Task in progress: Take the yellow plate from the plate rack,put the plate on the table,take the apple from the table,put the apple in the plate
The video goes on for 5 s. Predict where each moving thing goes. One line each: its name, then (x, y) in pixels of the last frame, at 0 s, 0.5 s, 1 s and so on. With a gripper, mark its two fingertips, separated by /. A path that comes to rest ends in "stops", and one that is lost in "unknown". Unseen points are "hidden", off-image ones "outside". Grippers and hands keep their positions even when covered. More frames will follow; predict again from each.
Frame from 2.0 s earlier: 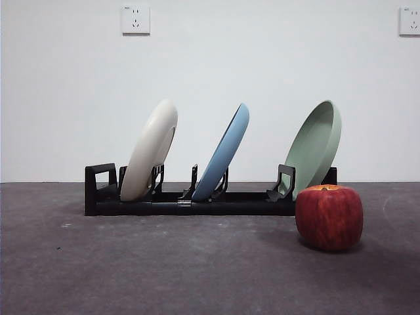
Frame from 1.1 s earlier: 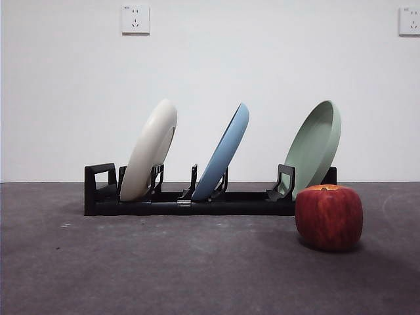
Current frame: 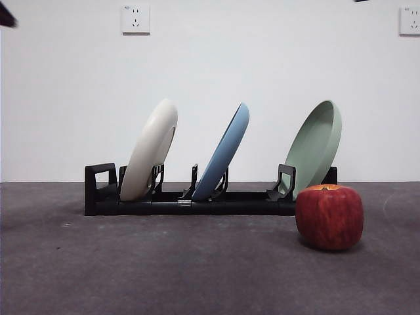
cream plate: (149, 150) (149, 150) (149, 150) (149, 150) (149, 151) (150, 135) (141, 66) (90, 1) (96, 0) (126, 102) (162, 197)
left gripper: (16, 26)/(34, 0) (74, 48)/(94, 28) (120, 80)/(141, 63) (145, 107)/(167, 94) (160, 109)/(171, 104) (167, 89)/(171, 88) (169, 18)/(172, 18) outside outside (192, 123)/(196, 126) (216, 188)/(220, 193)
right gripper: (354, 1)/(335, 0) (344, 39)/(324, 5) (346, 42)/(324, 3) (348, 44)/(325, 5) (349, 45)/(326, 7) stops

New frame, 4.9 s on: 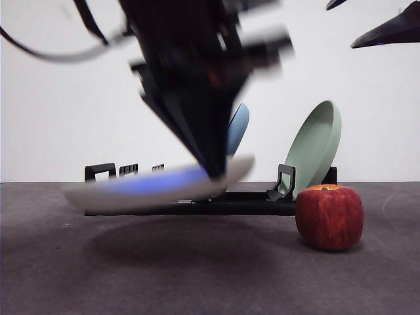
cream plate: (159, 187) (173, 234) stops
red apple: (329, 217) (329, 217) (329, 217) (329, 217) (329, 217) (328, 211) (304, 195) (228, 193) (176, 200) (173, 215) (167, 215)
left gripper: (213, 174)/(217, 179) (224, 240)/(230, 249) (205, 223)/(234, 249) (201, 96)/(235, 104) outside outside outside outside outside outside outside
right gripper: (350, 47)/(327, 9) (350, 47)/(327, 9) (351, 48)/(326, 9) (352, 63)/(309, 25) (362, 109)/(303, 99) (345, 203)/(290, 213) (326, 202)/(272, 212) (254, 200)/(195, 209) (205, 206)/(144, 215) (203, 224)/(139, 233) (201, 217)/(129, 220)

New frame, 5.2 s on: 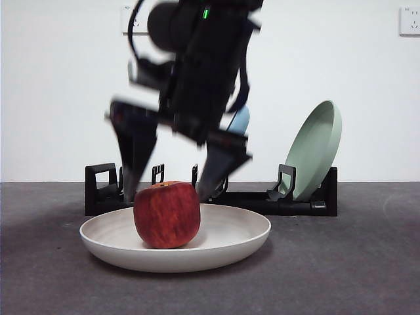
left gripper: outside outside outside (64, 43)/(67, 39) (28, 113)/(32, 107) (16, 130)/(20, 124) outside outside outside outside outside
right gripper: (199, 201)/(128, 202) (222, 98)/(160, 81) outside (333, 73)/(328, 70) (302, 163)/(298, 158) (285, 172)/(281, 166) (283, 171)/(279, 165) (283, 171)/(279, 165) (283, 171)/(280, 165) (283, 171)/(280, 165) outside

